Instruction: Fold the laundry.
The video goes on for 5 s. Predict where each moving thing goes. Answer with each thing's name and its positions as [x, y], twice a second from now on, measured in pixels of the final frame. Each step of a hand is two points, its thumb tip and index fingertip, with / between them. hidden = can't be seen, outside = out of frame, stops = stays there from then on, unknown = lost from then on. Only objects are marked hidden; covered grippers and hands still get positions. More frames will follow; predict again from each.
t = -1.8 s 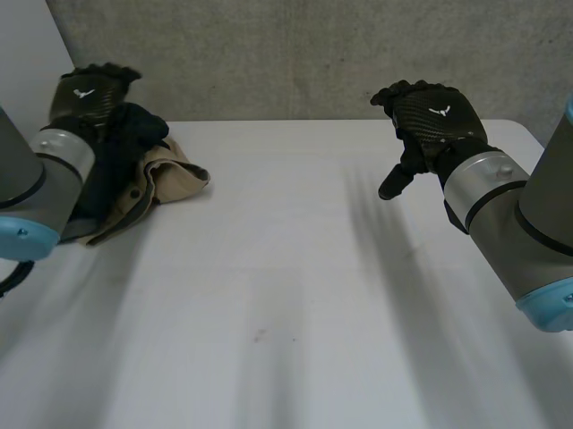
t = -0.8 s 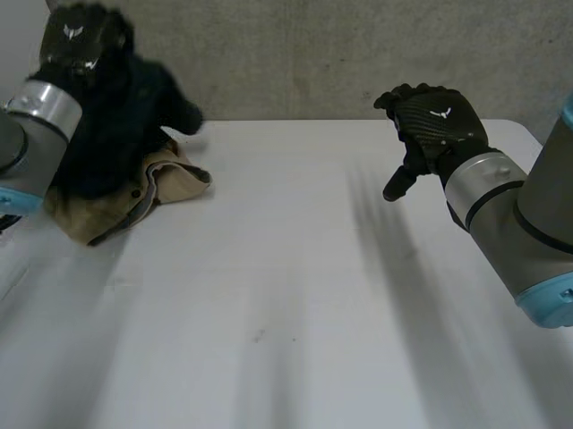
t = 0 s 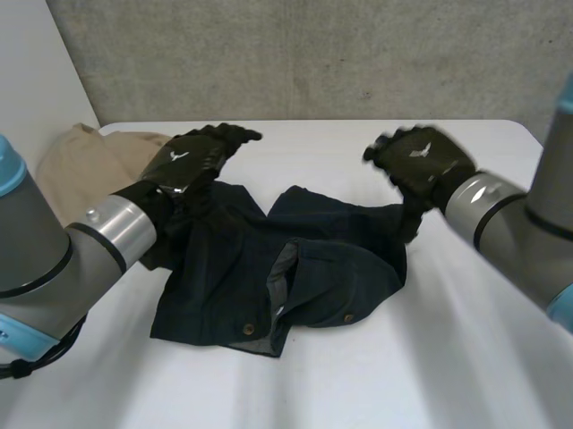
dark navy shorts: [269, 264] [290, 246] [337, 216] [360, 211] [363, 208] [363, 187] [346, 156] [315, 144] [317, 179] [325, 208] [323, 209]
left robot hand: [233, 229]/[260, 136] [191, 234]/[209, 143] [194, 240]/[212, 153] [217, 253]/[238, 186] [230, 251]/[249, 213] [206, 179]/[220, 147] [170, 98]/[183, 64] [180, 121]/[193, 88] [207, 204]/[222, 171] [218, 235]/[230, 203] [214, 224]/[224, 193]
right robot hand: [405, 238]/[366, 156] [387, 232]/[361, 183] [460, 163]/[446, 116] [443, 229]/[428, 162] [383, 284]/[370, 237] [417, 191]/[400, 158] [445, 93]/[422, 58] [426, 113]/[406, 80] [419, 210]/[403, 179] [422, 280]/[409, 246] [420, 281]/[407, 248]

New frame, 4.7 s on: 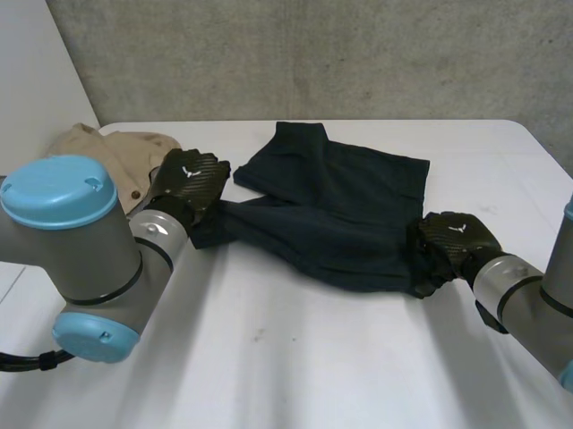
dark navy shorts: [324, 210] [323, 209] [321, 207] [328, 264] [342, 234] [331, 230] [331, 230] [376, 246] [400, 255] stops
left robot hand: [215, 223]/[224, 192] [214, 224]/[223, 194] [213, 225]/[223, 195] [235, 298]/[251, 267] [263, 181]/[273, 156] [263, 172]/[279, 100] [248, 227]/[270, 142] [247, 241]/[267, 154] [240, 209]/[254, 120] [268, 199]/[285, 106] [275, 238]/[295, 149]
right robot hand: [424, 286]/[412, 250] [418, 278]/[404, 246] [412, 270]/[397, 241] [453, 302]/[423, 268] [458, 214]/[441, 189] [455, 192]/[446, 128] [432, 266]/[420, 216] [499, 253]/[486, 218] [351, 272]/[312, 242] [436, 215]/[414, 145] [520, 287]/[507, 228]

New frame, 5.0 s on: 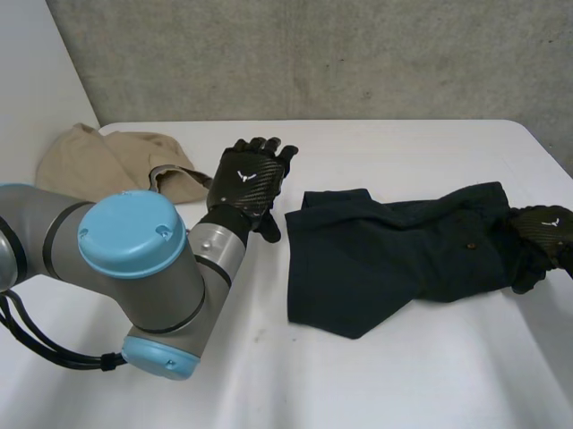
dark navy shorts: [403, 256] [401, 256] [413, 264] [389, 261] [389, 261] [388, 268] [388, 273] [388, 269] [386, 269] stops
left robot hand: [275, 238]/[295, 149] [272, 239]/[292, 151] [266, 232]/[283, 144] [274, 200]/[290, 109] [346, 230]/[372, 154] [338, 299]/[355, 234] [342, 248]/[368, 167] [336, 297]/[350, 232] [315, 271]/[338, 188] [295, 245]/[325, 144] [282, 251]/[316, 146]
right robot hand: [520, 287]/[507, 228] [525, 271]/[512, 240] [479, 204]/[460, 174] [389, 268]/[358, 179] [434, 228]/[410, 164] [424, 253]/[402, 194] [427, 281]/[400, 217] [435, 256]/[400, 188] [440, 274]/[413, 201] [445, 292]/[426, 215] [437, 305]/[423, 238]

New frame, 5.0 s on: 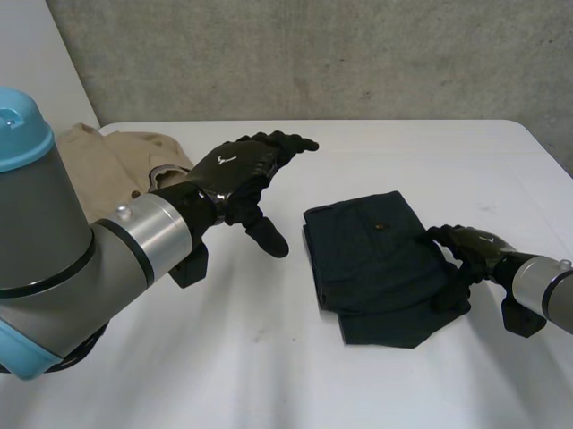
dark navy shorts: [383, 270] [385, 268] [385, 268] [383, 256] [430, 221] [515, 181] [525, 190] stops
khaki shorts: [115, 181] [115, 181] [115, 181] [115, 181] [115, 181] [115, 181] [115, 181] [115, 181] [115, 181] [195, 203] [255, 217]
left robot hand: [282, 251]/[316, 146] [282, 250]/[314, 146] [283, 252]/[315, 149] [283, 257]/[315, 156] [283, 261]/[314, 164] [284, 266]/[313, 172] [283, 256]/[313, 157] [173, 174]/[183, 86] [153, 186]/[164, 127] [247, 208]/[260, 161] [277, 215]/[290, 162]
right robot hand: [437, 305]/[423, 238] [433, 284]/[421, 240] [442, 298]/[433, 240] [436, 254]/[423, 216] [482, 206]/[469, 180] [565, 180]/[561, 159] outside [420, 167]/[394, 86] [398, 262]/[361, 184] [430, 285]/[399, 208] [454, 248]/[432, 172]

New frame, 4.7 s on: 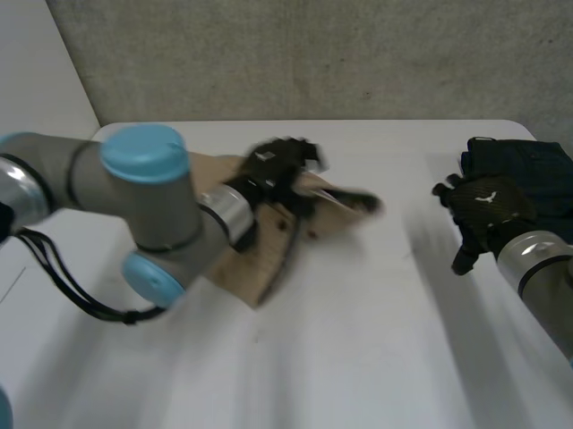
khaki shorts: [249, 217] [258, 217] [268, 217] [278, 216] [278, 216] [277, 215] [276, 209] [270, 206] [267, 206] [264, 207] [262, 208]
left robot hand: [307, 213]/[321, 164] [256, 217]/[270, 161] [206, 221]/[220, 158] [155, 225]/[169, 155] [149, 220]/[163, 173] [146, 219]/[160, 186] [151, 235]/[170, 180] [167, 255]/[184, 200] [162, 241]/[176, 196] [150, 219]/[161, 184] [138, 197]/[147, 172]
right robot hand: [459, 269]/[435, 190] [451, 234]/[429, 159] [442, 199]/[423, 128] [433, 164]/[417, 97] [361, 240]/[344, 177] [305, 293]/[287, 237] [316, 255]/[299, 218] [327, 213]/[310, 182] [347, 208]/[325, 176] [368, 213]/[342, 179] [390, 218]/[359, 183]

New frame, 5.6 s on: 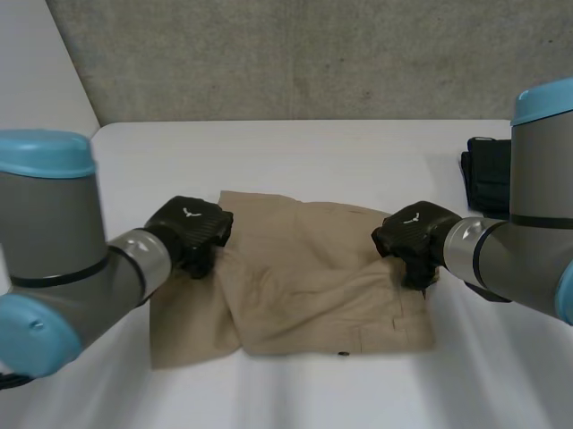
khaki shorts: [294, 282] [299, 285] [300, 287] [297, 285] [291, 278] [296, 198] [287, 101] [304, 209] [305, 256] [300, 276] [295, 297]
left robot hand: [206, 270]/[224, 241] [209, 271]/[227, 243] [212, 271]/[228, 243] [212, 268]/[228, 241] [201, 281]/[218, 250] [195, 179]/[210, 147] [184, 88]/[196, 53] [188, 267]/[204, 238] [193, 292]/[211, 265] [198, 266]/[215, 239] [202, 240]/[219, 213]
right robot hand: [407, 281]/[381, 250] [408, 312]/[372, 253] [408, 349]/[368, 268] [407, 394]/[370, 300] [427, 299]/[404, 261] [415, 145]/[393, 109] [396, 68]/[379, 32] [405, 253]/[382, 226] [411, 316]/[386, 291] [416, 337]/[392, 310] [421, 357]/[397, 329]

